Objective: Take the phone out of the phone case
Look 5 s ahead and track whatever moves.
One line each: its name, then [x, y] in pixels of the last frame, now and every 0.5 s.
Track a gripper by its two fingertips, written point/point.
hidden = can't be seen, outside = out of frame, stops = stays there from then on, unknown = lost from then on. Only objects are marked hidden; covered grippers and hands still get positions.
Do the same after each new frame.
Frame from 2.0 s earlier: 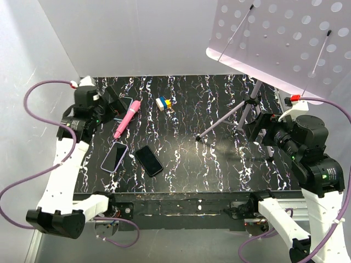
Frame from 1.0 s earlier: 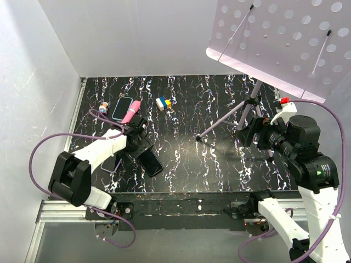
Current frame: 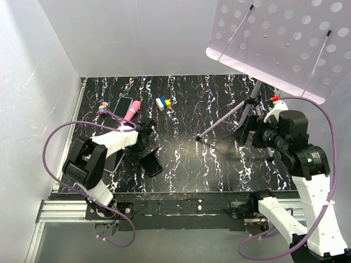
black smartphone: [149, 161] [151, 164] [161, 164] [173, 160] [185, 152] [197, 140] [203, 134] [204, 133] [205, 134] stops
black phone case: [149, 161] [151, 164] [161, 164] [173, 160] [185, 152] [197, 140] [203, 134] [204, 133] [205, 134] stops
robot's left gripper: [139, 165]/[153, 154] [141, 162]/[153, 156] [157, 156]/[168, 149] [169, 159]/[179, 150] [174, 158]/[184, 149] [170, 140]/[180, 132] [198, 146]/[203, 143] [205, 143]/[205, 143] [205, 154]/[205, 154] [200, 155]/[202, 155] [195, 156]/[197, 155]
robot's right gripper: [233, 133]/[251, 135] [218, 142]/[234, 143] [194, 151]/[206, 153] [183, 158]/[191, 158] [180, 163]/[180, 163] [194, 148]/[195, 148] [200, 138]/[201, 139] [201, 136]/[201, 137] [200, 134]/[201, 135] [201, 133]/[201, 133] [202, 128]/[203, 128]

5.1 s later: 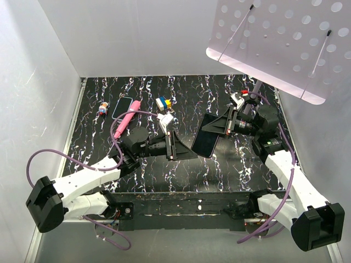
black smartphone: [207, 135] [208, 135] [207, 134] [206, 133] [207, 130] [207, 125] [204, 119] [199, 118] [195, 116] [194, 120] [199, 126]
black phone case: [207, 135] [208, 135] [207, 134] [206, 133] [207, 130] [207, 125] [204, 119] [199, 118] [195, 116] [194, 120] [199, 126]
robot's left gripper: [195, 155]/[197, 155] [199, 153]/[199, 153] [197, 157]/[197, 158] [197, 152]/[197, 153] [198, 150]/[198, 150] [200, 146]/[199, 148] [193, 137]/[194, 137] [191, 136]/[192, 135] [190, 127]/[191, 127] [185, 130]/[187, 131] [175, 157]/[180, 161]
robot's right gripper: [202, 128]/[202, 128] [203, 128]/[203, 128] [199, 130]/[198, 130] [201, 126]/[200, 126] [199, 122]/[198, 122] [198, 116]/[198, 117] [196, 107]/[195, 108] [191, 107]/[191, 108] [190, 102]/[189, 103] [185, 107]/[184, 109] [193, 113]/[192, 114]

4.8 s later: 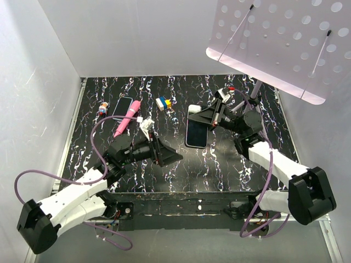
black smartphone: [197, 127] [202, 124] [202, 122] [203, 122] [201, 124] [199, 123] [199, 122] [199, 122] [197, 122] stops
black phone case: [197, 127] [202, 124] [202, 122] [203, 122] [201, 124] [199, 123] [199, 122] [199, 122] [197, 122] stops
robot's left gripper: [176, 150]/[183, 155] [183, 149]/[184, 149] [191, 144]/[189, 139] [193, 141]/[192, 136] [192, 143]/[194, 138] [188, 145]/[188, 141] [193, 144]/[192, 139] [191, 144]/[190, 140] [192, 144]/[192, 139] [190, 144]/[189, 138] [189, 142]/[188, 136]
robot's right gripper: [189, 116]/[188, 117] [194, 114]/[194, 114] [194, 112]/[194, 113] [194, 112]/[194, 113] [192, 113]/[192, 114] [191, 113]/[191, 114] [191, 112]/[191, 113] [191, 112]/[191, 113] stops

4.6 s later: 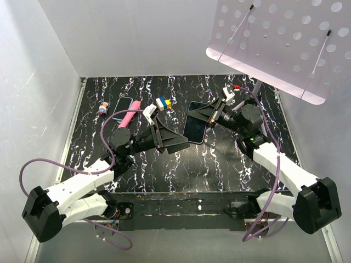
robot's left gripper: [189, 143]/[188, 138] [189, 141]/[188, 135] [187, 137]/[189, 131] [178, 140]/[179, 138] [183, 139]/[183, 138] [183, 139]/[183, 137] [183, 139]/[183, 136] [183, 138]/[183, 135] [183, 137]/[183, 134] stops

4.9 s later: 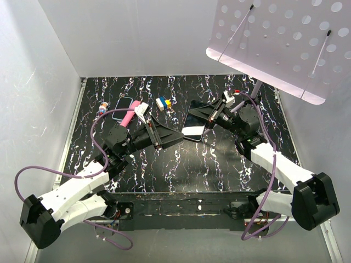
black smartphone: [196, 121] [195, 120] [194, 120] [194, 117] [191, 117] [187, 116] [184, 114] [183, 111] [183, 108] [181, 106] [180, 105]
black phone case: [196, 121] [195, 120] [194, 120] [194, 117] [191, 117] [187, 116] [184, 114] [183, 111] [183, 108] [182, 107] [181, 106]
robot's left gripper: [183, 137]/[184, 133] [184, 135]/[186, 131] [185, 137]/[188, 132] [187, 134]/[188, 128] [184, 133]/[184, 128] [176, 126]/[176, 122] [172, 116]/[172, 114] [172, 113]/[171, 112] [172, 108]/[171, 107] [169, 109]/[169, 108] [168, 107]/[167, 106]
robot's right gripper: [188, 111]/[188, 112] [187, 109]/[187, 110] [187, 111]/[187, 112] [187, 108]/[187, 109] [183, 107]/[183, 108] [184, 109]/[184, 110] [182, 114]/[182, 114] [177, 119]/[181, 120] [170, 136]/[177, 132] [169, 122]/[174, 120] [167, 121]/[171, 121]

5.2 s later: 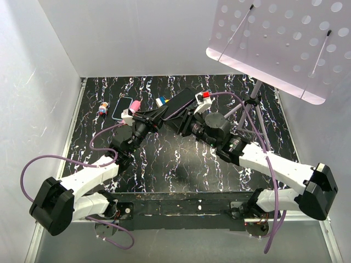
black smartphone: [179, 104] [174, 102] [174, 95] [190, 103] [203, 111] [203, 113] stops
black phone case: [180, 106] [196, 100] [199, 122] [212, 139] [218, 153] [206, 163] [192, 171] stops
phone with lilac case: hidden hidden [114, 157] [114, 157] [114, 157] [114, 157] [114, 157] [114, 157] [114, 157] [120, 158] [124, 158]
robot's left gripper: [167, 107]/[167, 106] [163, 106]/[163, 105] [164, 98]/[164, 97] [186, 97]/[186, 96] [198, 109]/[199, 108] [192, 120]/[199, 107] [160, 142]/[174, 132] [112, 151]/[128, 139] [102, 150]/[114, 137] [111, 160]/[126, 150] [116, 161]/[131, 155]
robot's right gripper: [166, 120]/[170, 120] [187, 118]/[187, 118] [197, 142]/[197, 142] [216, 165]/[216, 165] [215, 173]/[215, 173] [207, 180]/[207, 180] [194, 185]/[194, 185] [192, 185]/[203, 184] [196, 180]/[206, 177] stops

